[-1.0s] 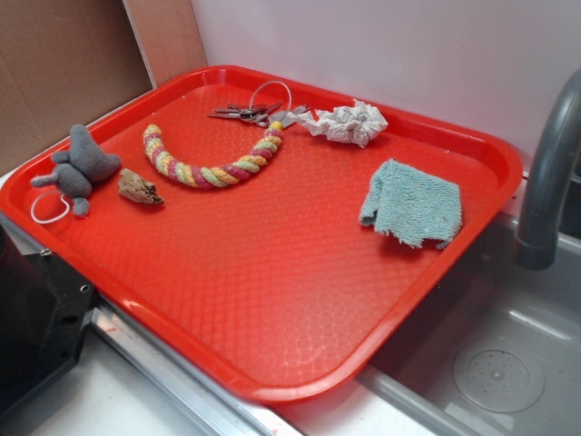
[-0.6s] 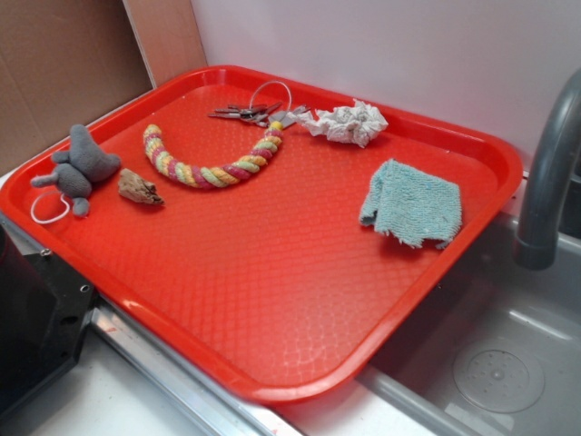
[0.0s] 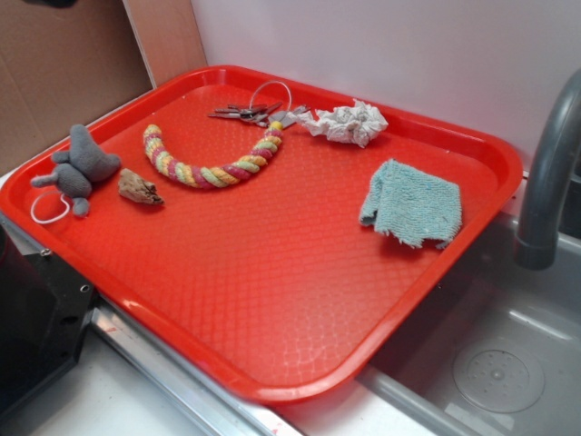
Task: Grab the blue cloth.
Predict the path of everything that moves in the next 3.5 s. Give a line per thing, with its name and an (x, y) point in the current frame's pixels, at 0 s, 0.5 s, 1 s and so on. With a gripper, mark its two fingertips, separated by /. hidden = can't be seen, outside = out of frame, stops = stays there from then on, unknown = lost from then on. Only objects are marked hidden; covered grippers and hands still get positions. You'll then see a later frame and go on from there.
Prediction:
blue cloth: (411, 203) (411, 203) (411, 203) (411, 203) (412, 202) (410, 199) (348, 167) (228, 104)
robot's right gripper: outside/(62, 2) (102, 39)/(178, 42) (240, 120)/(327, 113) (330, 173)/(412, 175) (363, 193)/(435, 197) (386, 191)/(423, 194) (340, 157)/(362, 163) (227, 81)/(247, 87)

